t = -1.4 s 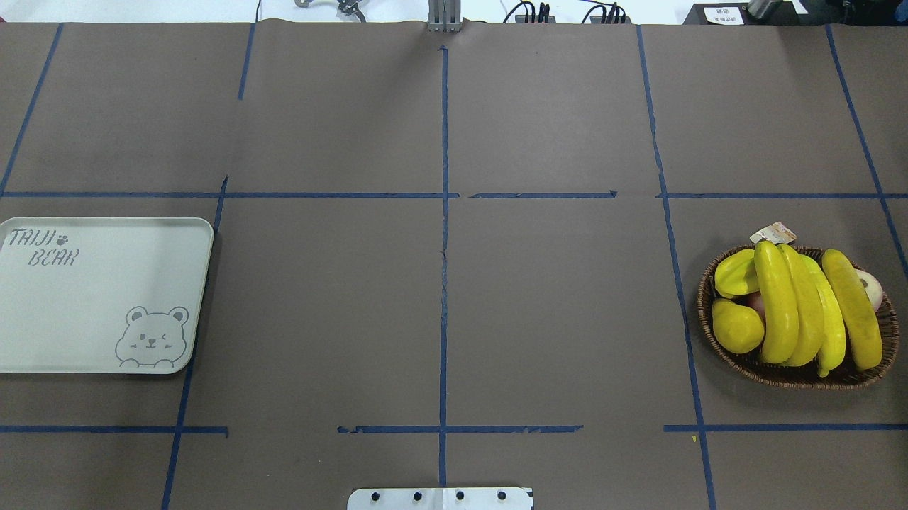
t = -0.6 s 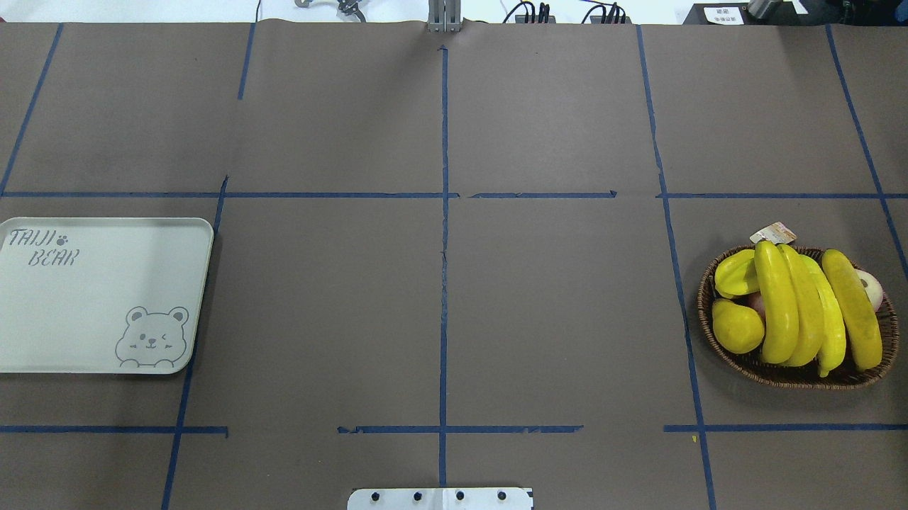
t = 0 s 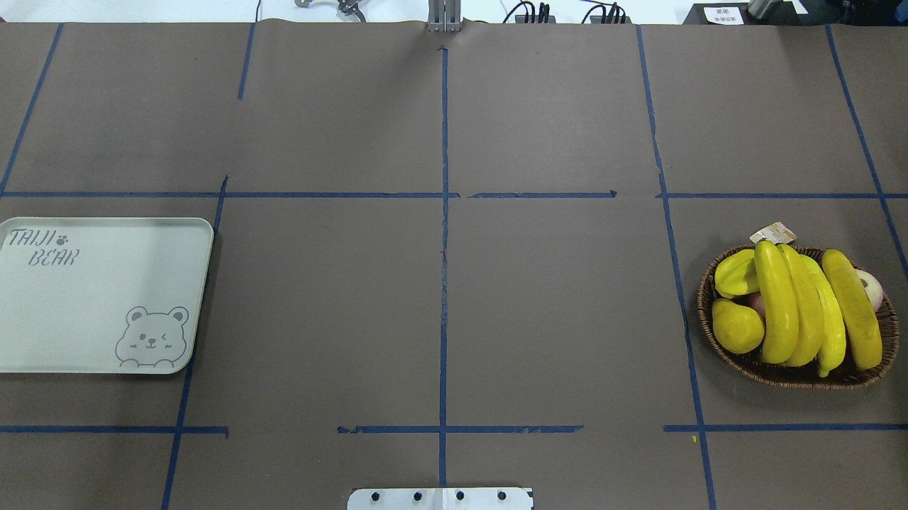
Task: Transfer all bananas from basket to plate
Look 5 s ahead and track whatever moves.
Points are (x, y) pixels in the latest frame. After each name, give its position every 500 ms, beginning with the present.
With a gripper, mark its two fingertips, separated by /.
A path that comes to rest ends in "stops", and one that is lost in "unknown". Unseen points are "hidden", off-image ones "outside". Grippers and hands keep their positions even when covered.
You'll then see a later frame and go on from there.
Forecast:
robot's right gripper: outside outside outside (863, 215)/outside (785, 240)/(842, 250) (766, 290)/(827, 299) (774, 326)/(835, 333) (771, 332)/(820, 337) (767, 335)/(811, 338) (760, 333)/(804, 336) (765, 330)/(795, 333)

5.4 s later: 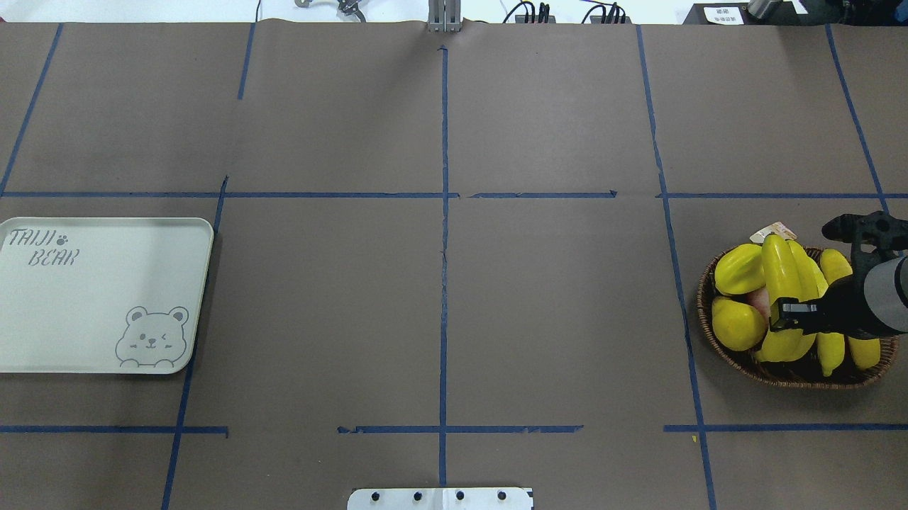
yellow banana: (782, 299) (779, 298) (657, 261) (518, 246) (432, 272) (409, 282) (401, 287) (400, 288) (401, 285) (406, 293) (322, 285)
robot's left gripper: outside outside outside outside (88, 135)/(123, 114) (275, 159)/(308, 119) (356, 220)/(393, 174) (396, 270)/(435, 227) (408, 273)/(437, 243) (413, 271)/(431, 253) (393, 259)/(410, 243)
robot's right gripper: (772, 325)/(796, 327) (775, 321)/(799, 326) (665, 284)/(686, 287) (507, 271)/(531, 274) (414, 306)/(440, 309) (396, 317)/(422, 320) (390, 321)/(417, 323) (388, 321)/(415, 323) (388, 320)/(415, 323) (383, 317)/(421, 320) (377, 301)/(444, 308)

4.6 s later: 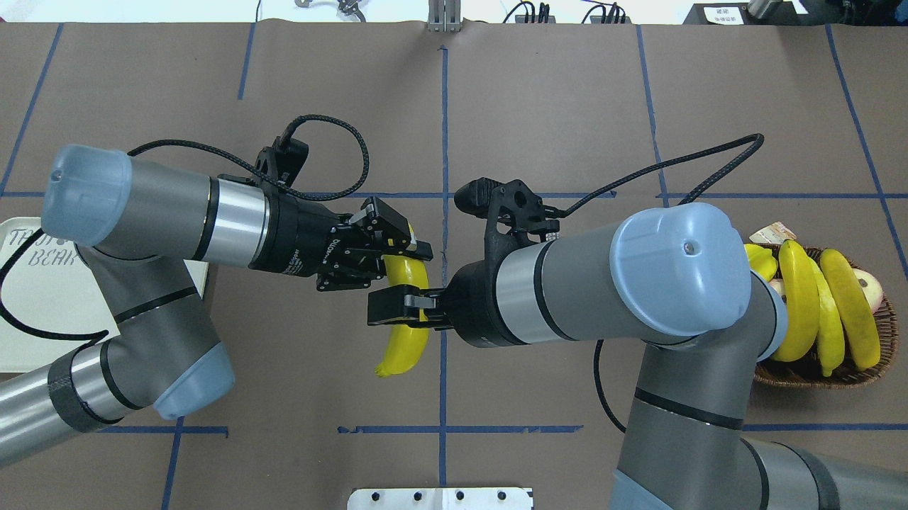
yellow banana: (407, 296) (286, 280) (165, 265) (85, 260) (50, 269) (15, 277) (16, 280) stops
robot's left gripper: (413, 270)/(430, 254) (372, 249)/(389, 234) (215, 224)/(235, 215) (71, 247)/(93, 242) (41, 259)/(64, 254) (18, 263)/(42, 258) outside/(38, 258) outside/(45, 222) outside/(48, 202) stops
robot's right gripper: (375, 315)/(431, 320) (385, 287)/(452, 295) (435, 246)/(497, 259) (452, 239)/(512, 253) (453, 239)/(513, 252) (452, 238)/(512, 252) (456, 237)/(516, 250) (526, 231)/(582, 245) (662, 261)/(719, 274) (735, 288)/(797, 304) (766, 303)/(829, 320)

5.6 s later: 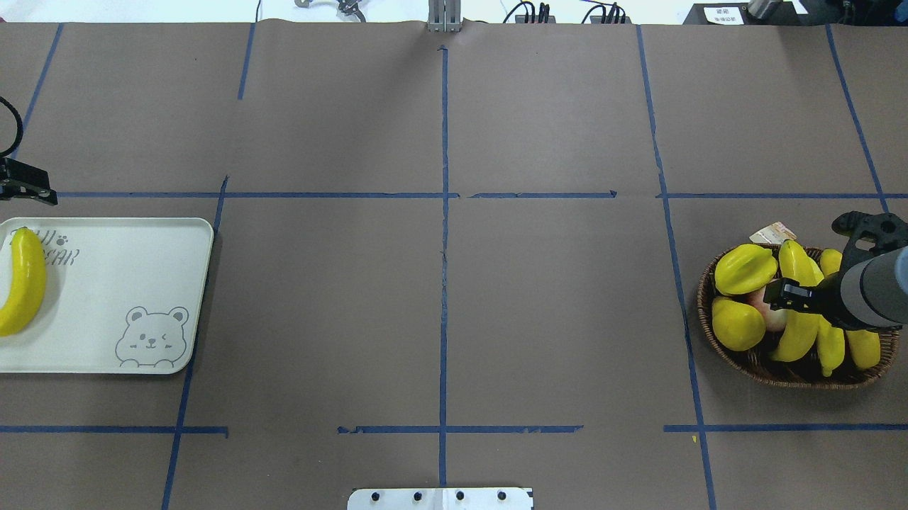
yellow banana: (799, 302) (799, 302) (810, 300) (767, 269) (617, 247) (480, 259) (416, 271) (403, 276) (398, 279) (395, 284) (358, 278)
robot's left gripper: outside/(51, 200) outside/(51, 201) outside/(52, 201) outside/(57, 198) (81, 184)/(137, 168) (247, 204)/(291, 170) (317, 221)/(358, 180) (361, 249)/(406, 211) (380, 256)/(422, 220) (398, 250)/(413, 238) (379, 254)/(394, 242)
robot's right gripper: (774, 303)/(833, 319) (784, 309)/(810, 316) (800, 304)/(826, 311) (791, 267)/(816, 272) (591, 241)/(615, 243) (449, 267)/(474, 267) (403, 286)/(430, 286) (393, 288)/(420, 288) (391, 288)/(418, 288) (388, 287)/(416, 288) (374, 282)/(442, 286)

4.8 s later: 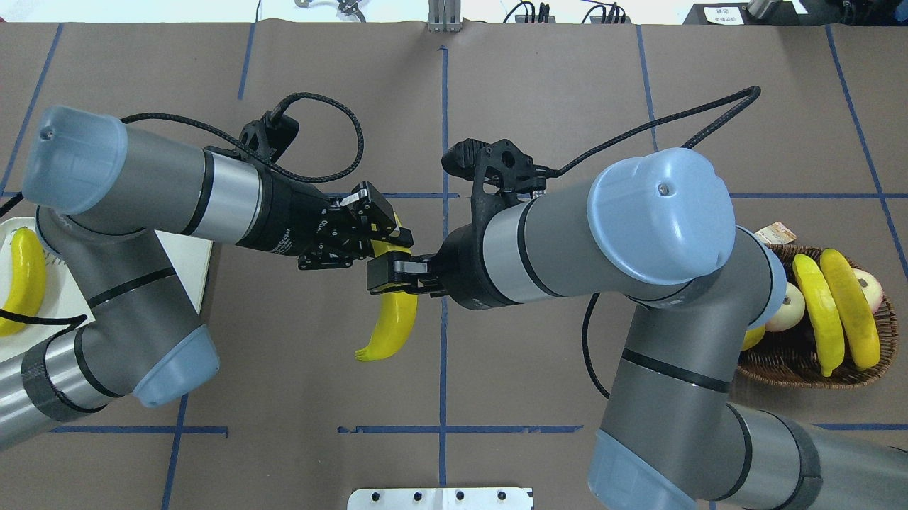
yellow banana: (393, 286) (309, 268) (181, 272) (81, 284) (68, 285) stops
robot's left gripper: (393, 253)/(409, 241) (329, 239)/(344, 226) (164, 245)/(181, 237) (73, 260)/(92, 254) (53, 265)/(86, 255) (42, 239)/(96, 217) (41, 222)/(94, 197) (48, 221)/(99, 193) (52, 219)/(102, 190) (59, 216)/(109, 185) (61, 215)/(111, 183)
robot's right gripper: (378, 285)/(429, 288) (392, 271)/(460, 276) (430, 258)/(495, 265) (436, 254)/(500, 262) (437, 252)/(501, 260) (500, 260)/(560, 269) (652, 264)/(711, 274) (772, 284)/(834, 275) (857, 306)/outside (853, 334)/outside (853, 351)/(905, 322)

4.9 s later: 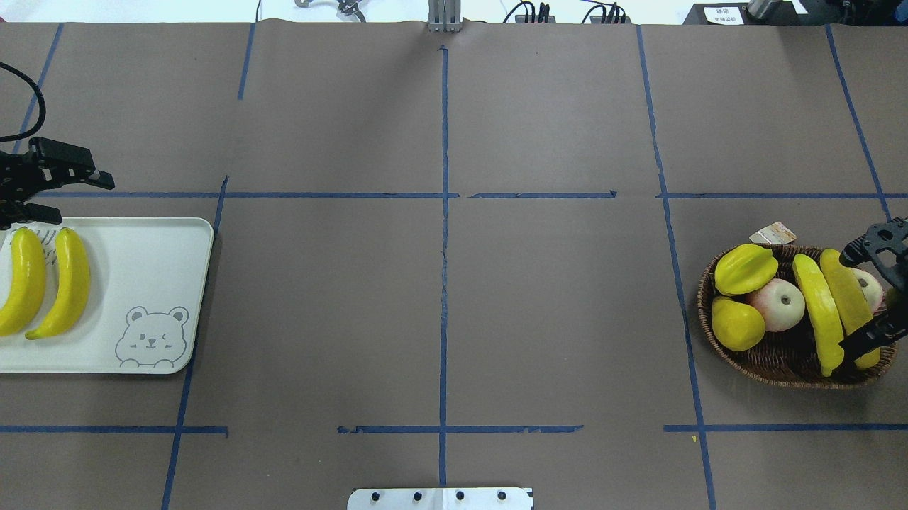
darker yellow banana: (854, 307) (856, 305) (859, 302) (861, 299) (866, 265) (740, 217) (560, 224) (470, 267) (434, 290) (413, 302) (409, 307)
robot's left gripper: (61, 215)/(110, 184) (63, 214)/(112, 182) (64, 214)/(113, 182) (63, 214)/(113, 183) (64, 214)/(113, 183) (68, 216)/(117, 184) (124, 205)/(171, 174) (239, 212)/(277, 171) (326, 230)/(364, 186) (381, 276)/(422, 237) (400, 294)/(440, 257)
robot's right gripper: (852, 350)/(905, 320) (849, 351)/(901, 322) (853, 348)/(892, 326) (863, 340)/(886, 328) (882, 311)/(906, 297) (753, 255)/(775, 246) (538, 259)/(563, 256) (446, 312)/(473, 309) (409, 342)/(437, 338) (394, 349)/(422, 344) (388, 353)/(417, 347)

